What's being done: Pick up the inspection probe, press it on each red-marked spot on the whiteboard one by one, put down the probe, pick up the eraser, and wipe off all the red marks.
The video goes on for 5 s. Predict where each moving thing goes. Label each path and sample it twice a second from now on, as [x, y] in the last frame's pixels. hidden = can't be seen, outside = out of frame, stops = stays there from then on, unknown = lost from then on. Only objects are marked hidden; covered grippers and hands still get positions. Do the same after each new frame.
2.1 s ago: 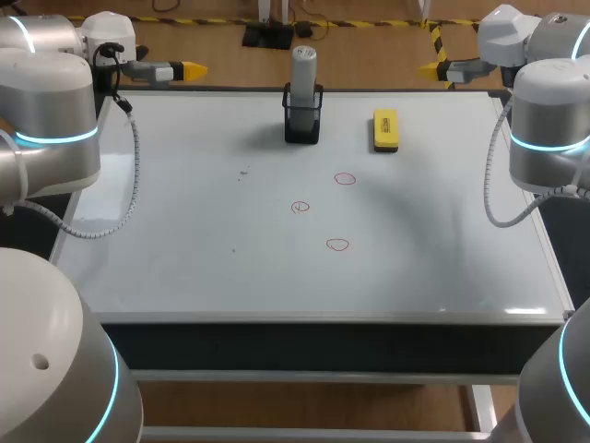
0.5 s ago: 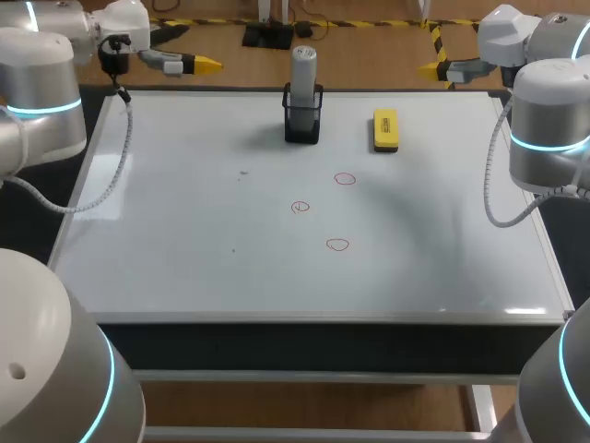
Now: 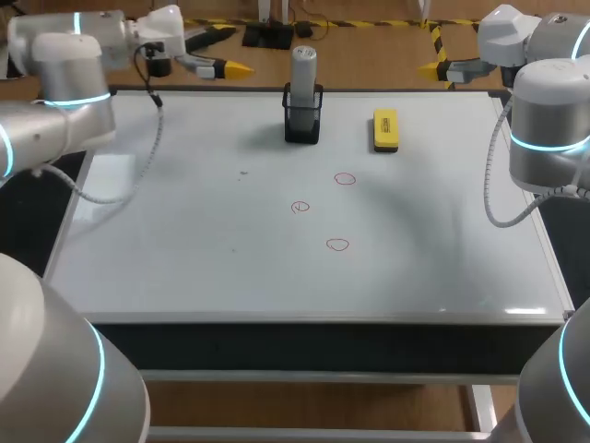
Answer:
gray inspection probe: [302, 92] [302, 92] [302, 92] [302, 92] [302, 92] [302, 92] [301, 82] [296, 57] [266, 40] [211, 54] [160, 87]
robot's left gripper: [244, 47] [275, 56] [295, 63] [309, 68] [315, 67] [317, 69] [316, 62] [310, 32] [280, 3] [218, 23] [166, 60]

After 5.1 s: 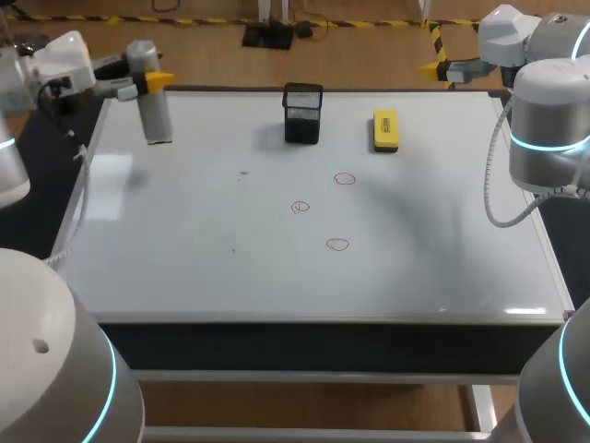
gray inspection probe: [150, 93] [138, 100] stops
robot's left gripper: [159, 65] [145, 71] stops
robot's right gripper: [447, 50] [447, 50] [433, 50] [412, 58] [407, 55] [397, 74] [390, 95] [386, 105] [389, 117] [391, 126] [389, 128]

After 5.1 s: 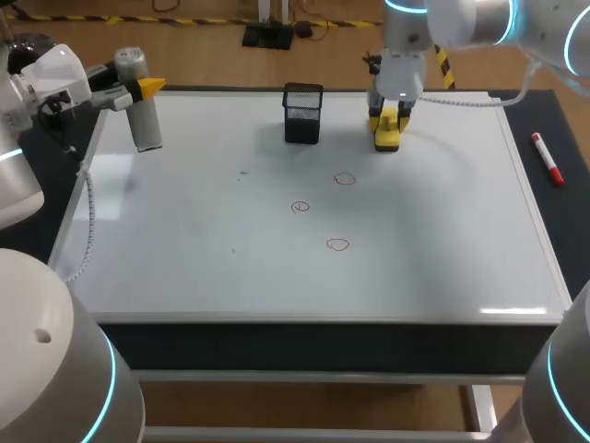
gray inspection probe: [139, 100] [139, 100] [139, 100] [139, 100] [139, 100] [156, 104] [180, 109] [225, 125] [279, 144] [298, 153] [297, 160]
yellow whiteboard eraser: [387, 129] [396, 101] [443, 99] [472, 104] [479, 106] stops
robot's left gripper: [146, 71] [146, 71] [146, 71] [146, 71] [146, 71] [146, 71] [177, 79] [248, 105] [296, 120] [314, 130] [312, 138]
robot's right gripper: [388, 127] [397, 100] [445, 95] [475, 104] [482, 106] stops

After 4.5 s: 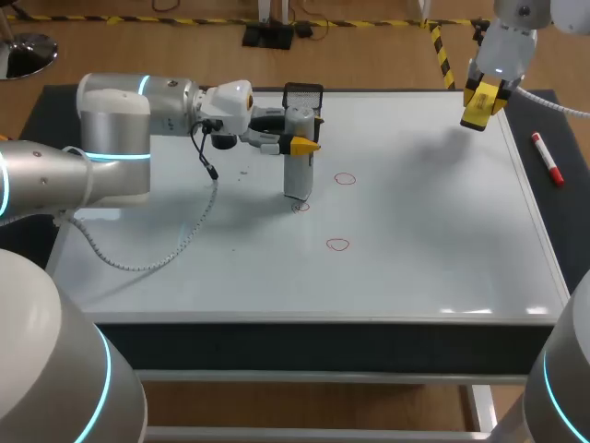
gray inspection probe: [299, 153] [297, 161] [297, 162] [295, 159] [275, 140] [200, 106] [138, 93] stops
yellow whiteboard eraser: [479, 106] [479, 106] [479, 106] [479, 106] [479, 106] [479, 106] [479, 106] [478, 106] [418, 153] [365, 181] [317, 200]
robot's left gripper: [314, 131] [311, 138] [311, 142] [311, 142] [294, 120] [212, 83] [148, 68] stops
robot's right gripper: [482, 106] [482, 106] [482, 106] [482, 106] [482, 106] [482, 106] [482, 106] [480, 106] [422, 144] [356, 198] [309, 208]

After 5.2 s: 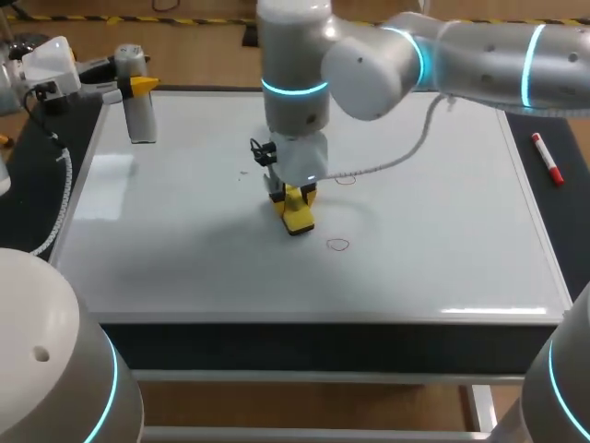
gray inspection probe: [136, 94] [136, 94] [136, 94] [136, 94] [136, 94] [136, 94] [136, 94] [152, 96] [186, 101] [253, 104] [308, 115]
yellow whiteboard eraser: [295, 209] [305, 203] [324, 196] [349, 171] [375, 143] [437, 118] [469, 111] stops
robot's left gripper: [145, 69] [145, 69] [145, 69] [145, 69] [145, 69] [145, 69] [145, 69] [145, 69] [191, 76] [271, 82] [325, 85]
robot's right gripper: [295, 207] [300, 206] [325, 196] [328, 178] [370, 144] [444, 115] [473, 109] stops

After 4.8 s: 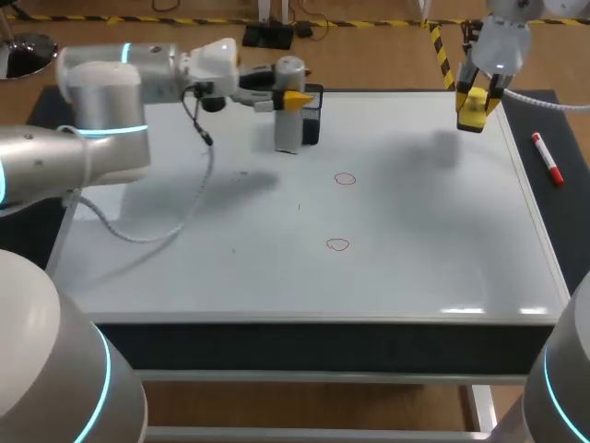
gray inspection probe: [289, 105] [328, 126] [330, 165] [342, 179] [330, 152] [342, 137] [347, 137] [348, 137] [348, 138] [348, 133] [317, 116]
robot's left gripper: [304, 82] [345, 105] [347, 143] [360, 158] [348, 131] [359, 116] [364, 115] [364, 118] [365, 118] [365, 117] [339, 94]

